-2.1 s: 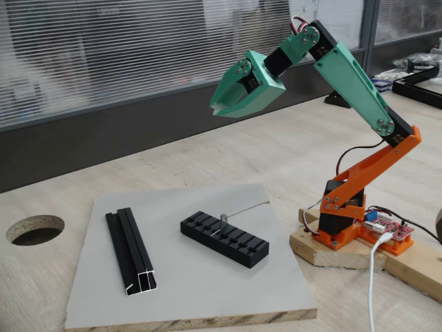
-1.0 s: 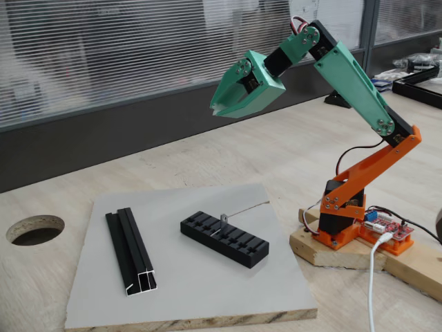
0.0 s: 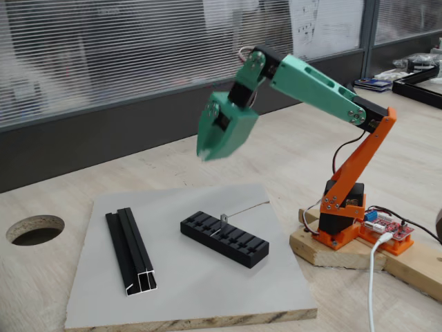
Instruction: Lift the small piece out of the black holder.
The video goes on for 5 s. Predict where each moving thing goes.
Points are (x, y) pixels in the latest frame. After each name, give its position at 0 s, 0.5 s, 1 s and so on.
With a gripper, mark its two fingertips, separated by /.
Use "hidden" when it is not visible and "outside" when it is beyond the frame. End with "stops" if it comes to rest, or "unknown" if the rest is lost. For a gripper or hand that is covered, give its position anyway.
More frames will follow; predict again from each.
gripper: (219, 162)/(216, 162) (251, 191)/(248, 192) (251, 192)/(248, 193) (257, 196)/(254, 197) (259, 199)/(247, 203) (252, 203)/(227, 216) (254, 213)/(226, 231) (257, 215)/(228, 234) (258, 217)/(230, 237) (258, 222)/(230, 242) (259, 227)/(231, 247)

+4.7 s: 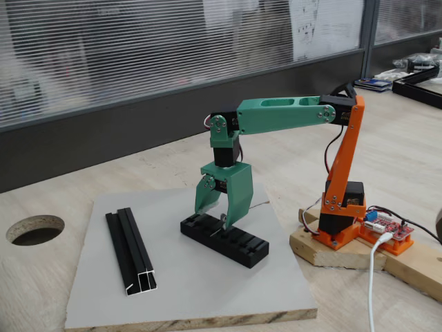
gripper: (252, 222)/(224, 242) (259, 225)/(231, 245) (259, 225)/(230, 245) (256, 224)/(228, 243) (254, 224)/(235, 236) (254, 224)/(235, 236) (255, 221)/(236, 232) (254, 215)/(234, 225) (260, 219)/(241, 230) stops

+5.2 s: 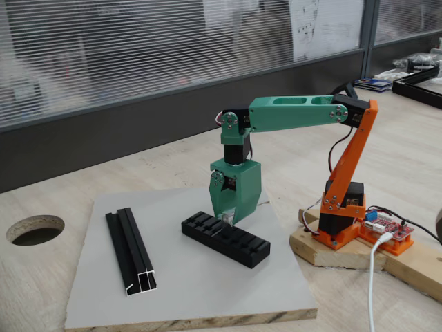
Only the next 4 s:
small metal bracket: (222, 226) (219, 224) (214, 212) (201, 159) (196, 112) stops
gripper: (258, 221)/(244, 230) (241, 217)/(240, 217) (237, 208)/(236, 208) (218, 156)/(217, 156) (212, 119)/(211, 119) stops

